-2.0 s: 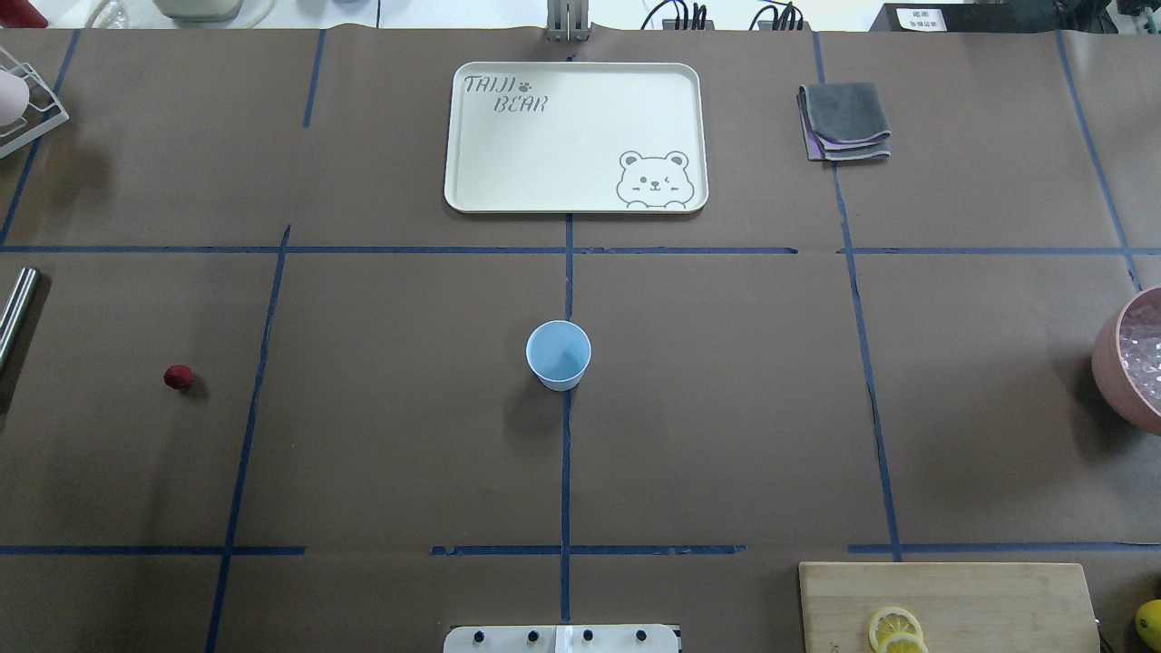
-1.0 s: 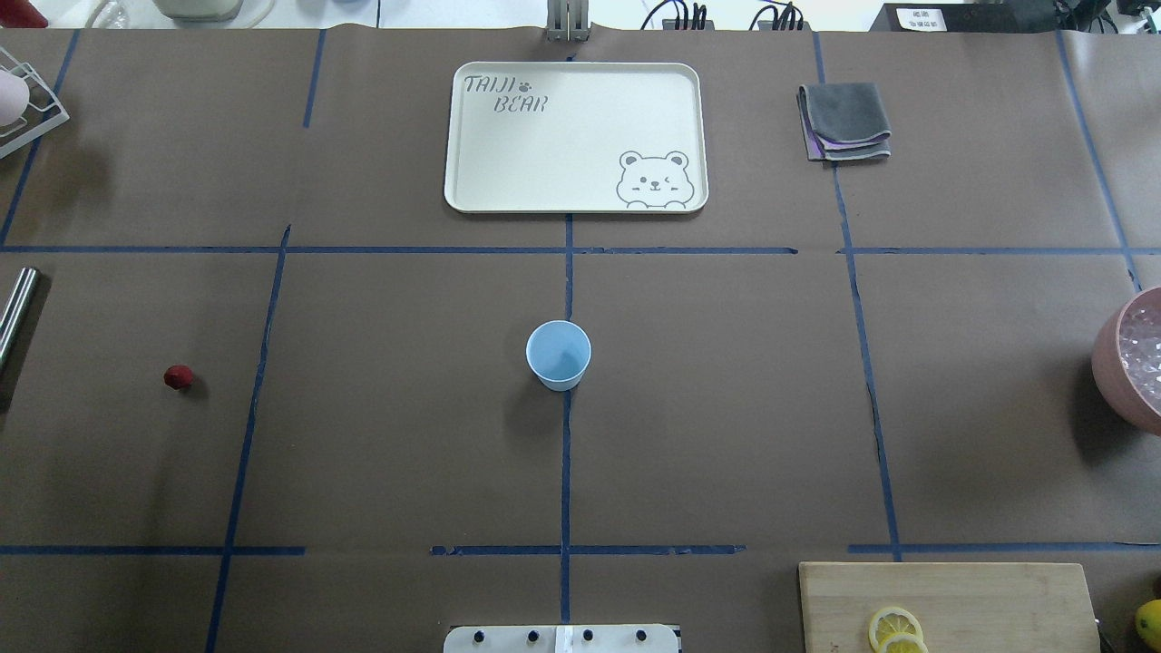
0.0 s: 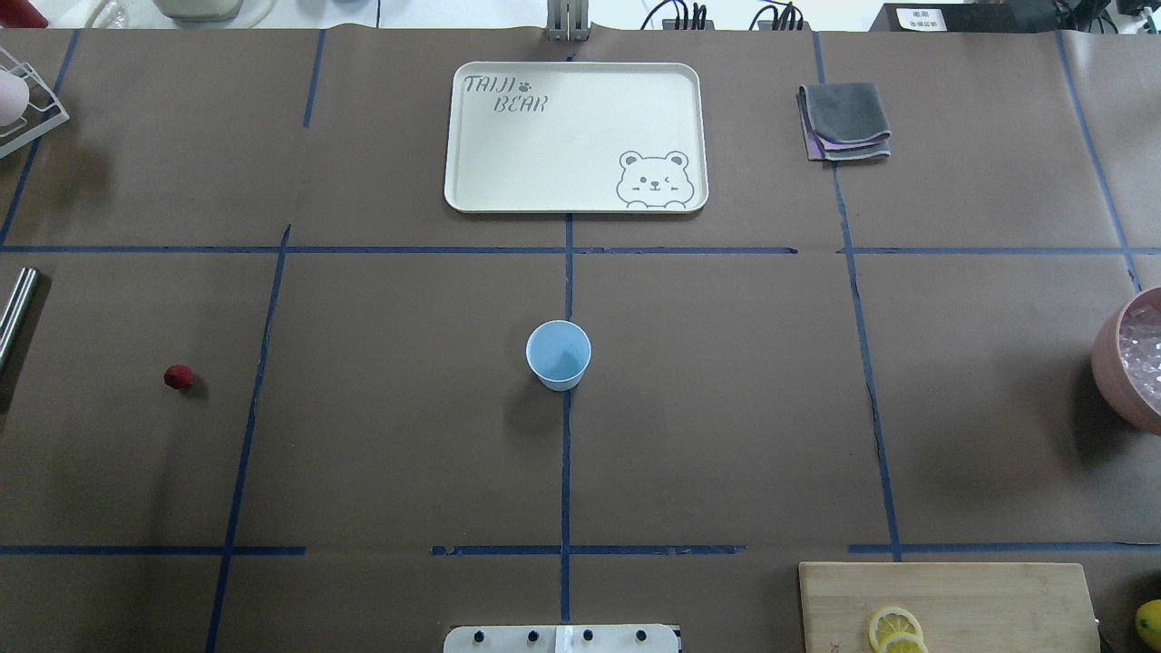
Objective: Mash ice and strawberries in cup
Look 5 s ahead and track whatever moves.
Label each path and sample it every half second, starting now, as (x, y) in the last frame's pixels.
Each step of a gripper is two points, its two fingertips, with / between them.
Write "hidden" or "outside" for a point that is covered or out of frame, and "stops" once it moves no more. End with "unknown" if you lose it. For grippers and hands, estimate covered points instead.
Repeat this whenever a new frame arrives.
clear ice cube: hidden hidden hidden hidden hidden hidden hidden (1062, 234) (861, 252) (677, 291) (568, 336)
robot's right gripper: outside (1154, 346)/outside (1143, 355)/outside (1151, 361)/outside (1156, 359)/outside outside outside (1054, 231)/(1075, 221) (834, 255)/(857, 247) (643, 290)/(669, 285) (551, 341)/(575, 337)

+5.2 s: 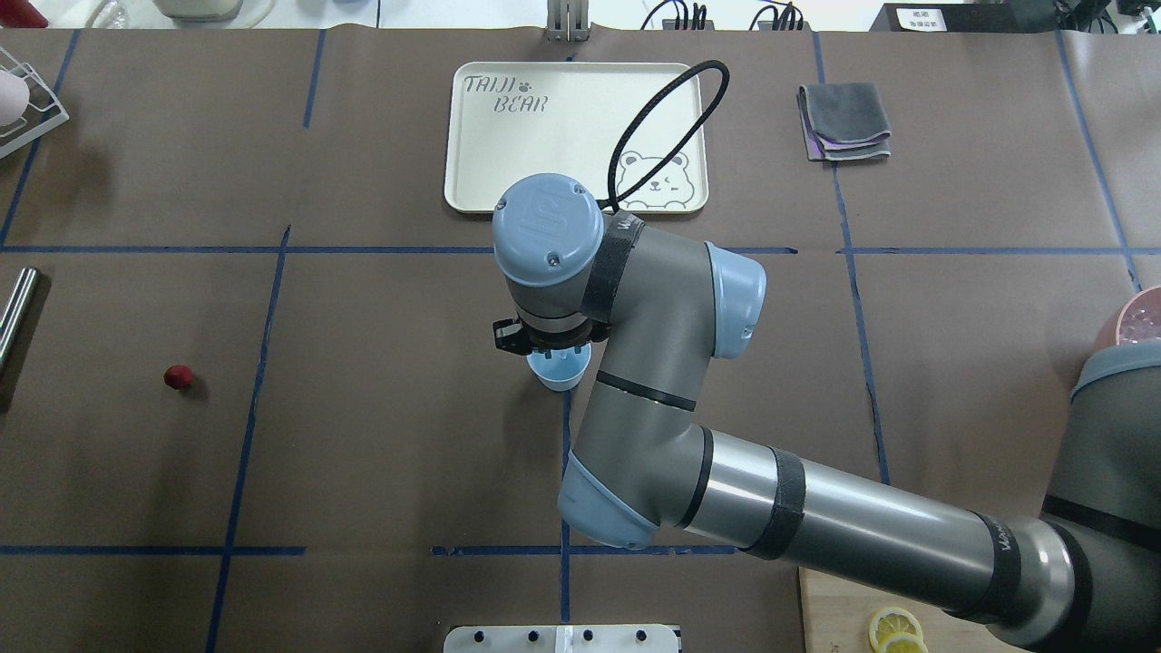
robot's right gripper: (548, 353)/(572, 348) (532, 358)/(574, 351) (526, 329)/(599, 318) (659, 291)/(732, 275) (908, 292)/(971, 259) (1089, 337)/(1138, 294) (1159, 371)/outside outside outside outside outside

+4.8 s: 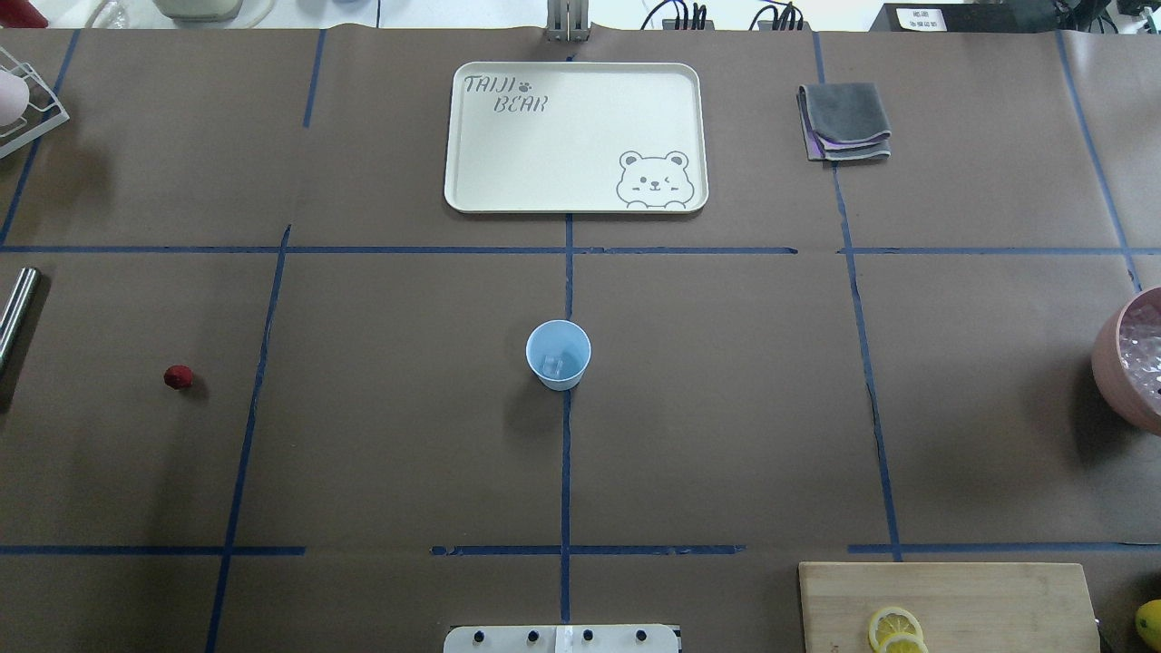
clear ice cube: hidden hidden hidden hidden (1126, 298) (944, 280) (761, 262) (643, 300) (554, 340) (556, 347) (558, 355)
robot's right gripper: outside outside outside outside (1130, 310)/(1144, 303) (951, 245)/(967, 240) (751, 256)/(769, 252) (574, 310)/(593, 309) (533, 341)/(551, 341) (540, 353)/(559, 352) (517, 351)/(583, 346)

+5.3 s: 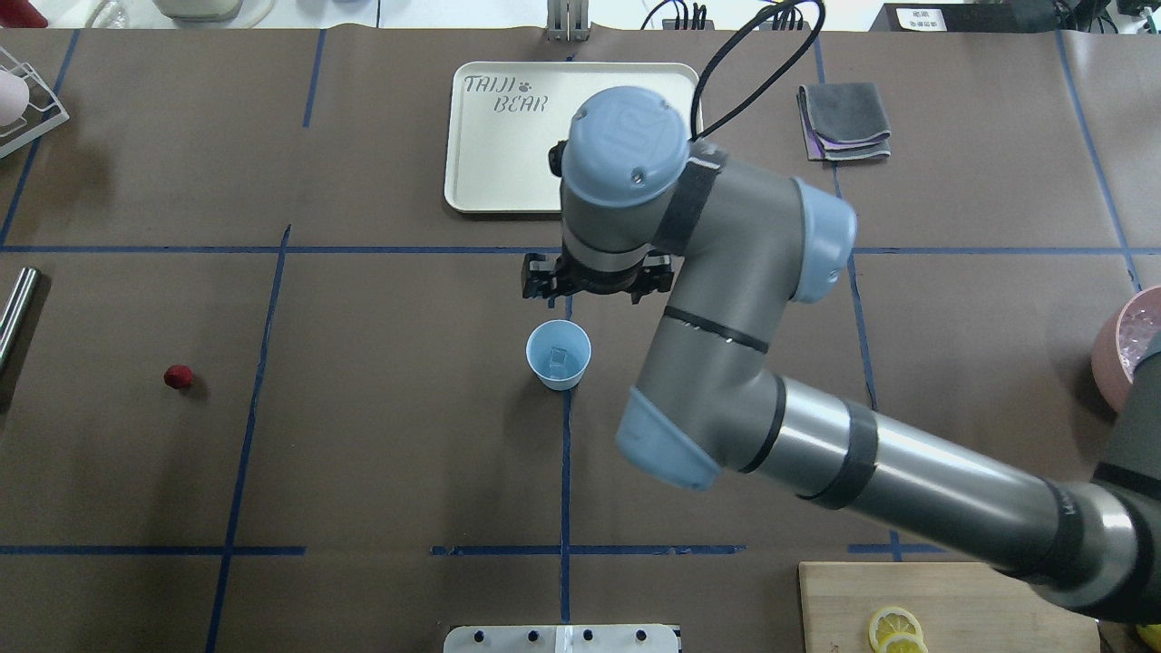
robot's right gripper: (557, 304)/(633, 299) (781, 245)/(852, 227) (1031, 268)/(1088, 236) outside outside outside outside outside outside outside outside

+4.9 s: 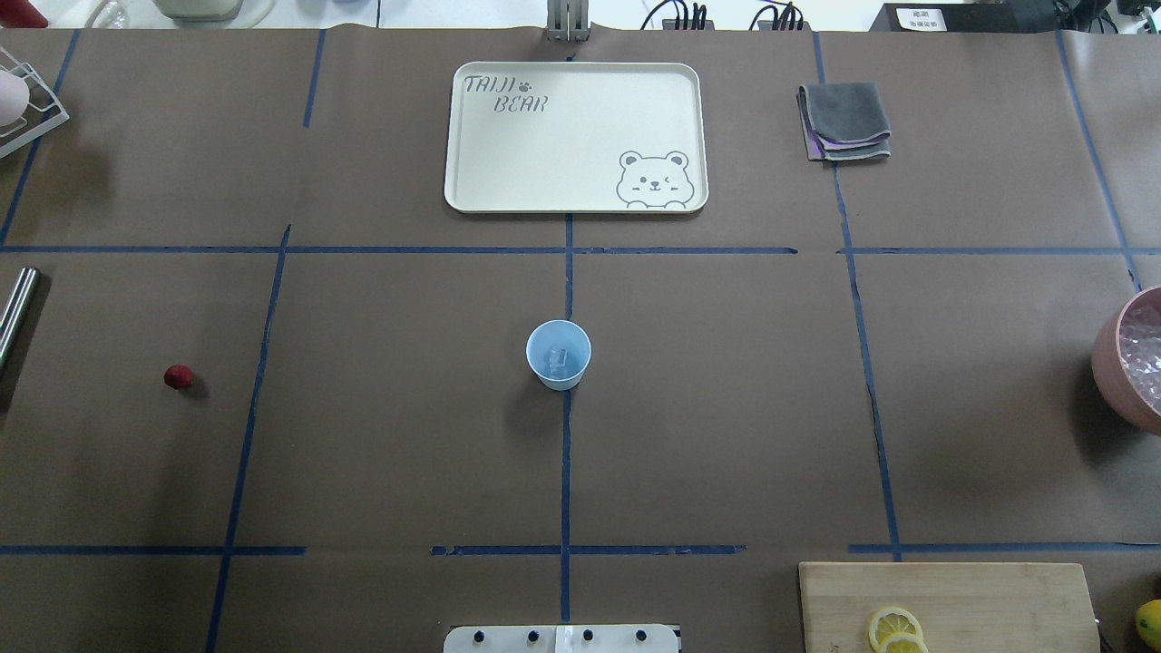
clear ice cube: hidden hidden hidden (797, 246) (623, 277) (542, 335) (548, 344) (557, 352) stops
robot's right gripper: outside outside (999, 227)/(1019, 220) (778, 247)/(800, 242) (599, 283)/(622, 281) (528, 337)/(551, 335) (531, 345)/(556, 342) (514, 339)/(585, 331) (591, 264)/(667, 253) (858, 174)/(928, 151) outside

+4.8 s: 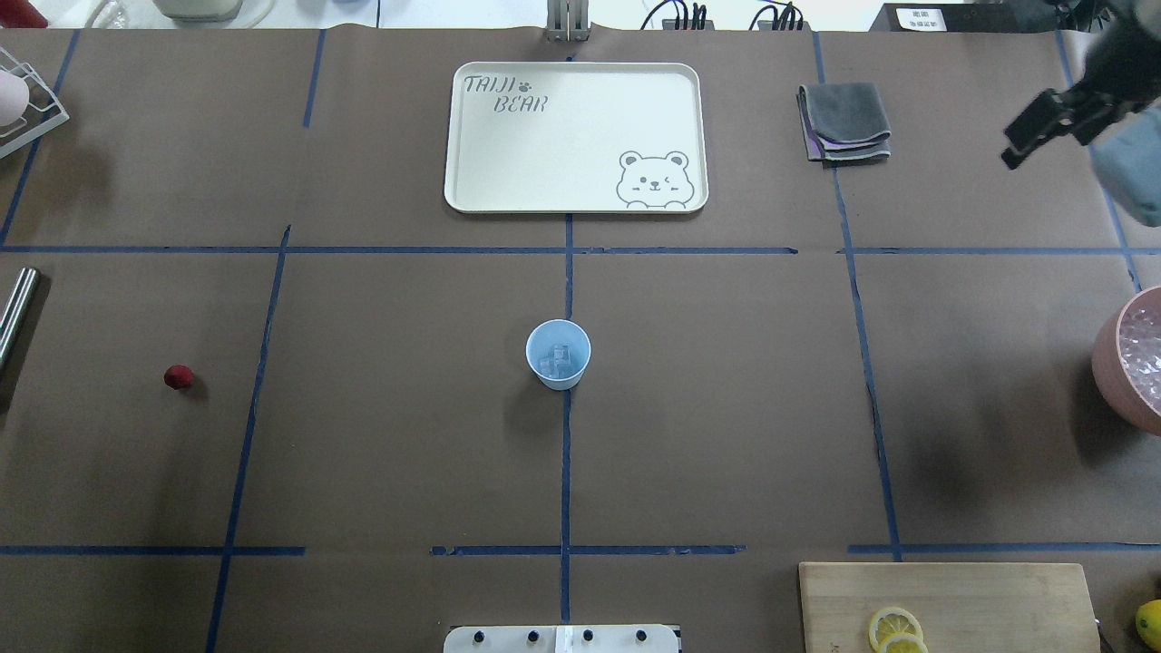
robot's left gripper: outside outside outside outside outside (35, 322)/(97, 335) (106, 362)/(170, 369) (134, 387)/(198, 394) (144, 385)/(208, 392) stops
robot's right gripper: (1016, 167)/(1082, 145) outside outside outside stops

